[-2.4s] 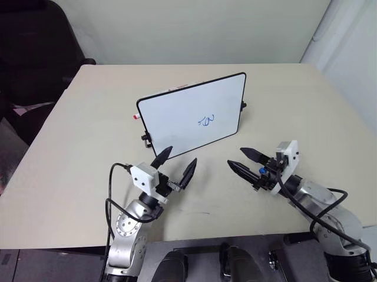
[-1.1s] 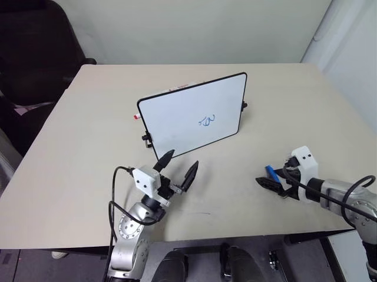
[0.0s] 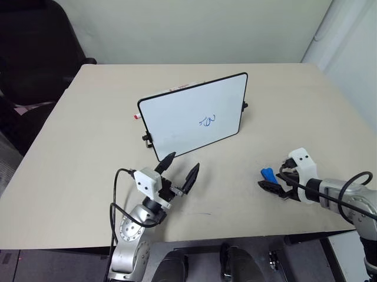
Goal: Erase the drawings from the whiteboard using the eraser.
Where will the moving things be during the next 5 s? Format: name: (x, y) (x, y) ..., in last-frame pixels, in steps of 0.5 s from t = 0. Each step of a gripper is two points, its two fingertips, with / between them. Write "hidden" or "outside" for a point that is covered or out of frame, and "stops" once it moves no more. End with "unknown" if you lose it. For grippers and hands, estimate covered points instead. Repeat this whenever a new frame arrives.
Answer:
blue whiteboard eraser: (270, 178) (270, 178) (248, 160) (220, 131) (213, 121) (210, 119) (208, 117) (201, 130) (203, 121) stops
right gripper: (257, 182)/(275, 175) (264, 180)/(273, 176) (242, 162)/(251, 159) (214, 133)/(222, 130) (207, 124)/(215, 121) (205, 122)/(213, 118) (203, 120)/(211, 116) (197, 132)/(204, 129) (197, 124)/(206, 121) (199, 123)/(207, 120) (201, 123)/(208, 119)

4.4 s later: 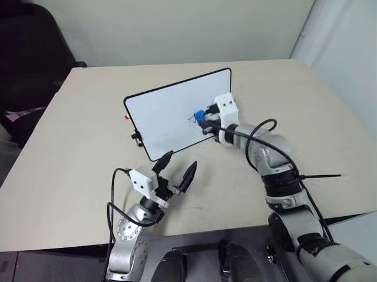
blue whiteboard eraser: (203, 121) (206, 119) (205, 125) (200, 123) (195, 124) (197, 131) (196, 129) (193, 123) (190, 133) (195, 133) (201, 132)
right gripper: (198, 123)/(206, 120) (201, 122)/(209, 118) (200, 127)/(208, 124) (195, 126)/(203, 122) (190, 126)/(198, 122) (191, 132)/(199, 129) (190, 130)/(198, 127) (187, 125)/(196, 121) (184, 135)/(193, 131) (189, 134)/(198, 130) (195, 133)/(203, 130)

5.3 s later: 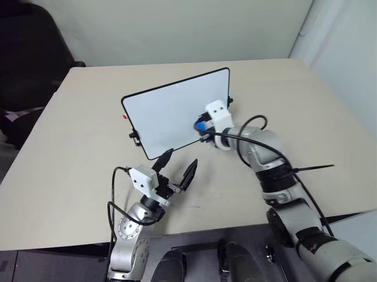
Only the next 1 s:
blue whiteboard eraser: (204, 132) (243, 150) (258, 164)
left gripper: (173, 148)/(197, 159) (178, 150)/(202, 160) (181, 150)/(205, 161)
right gripper: (198, 133)/(207, 129) (237, 152)/(246, 148) (254, 148)/(268, 144)

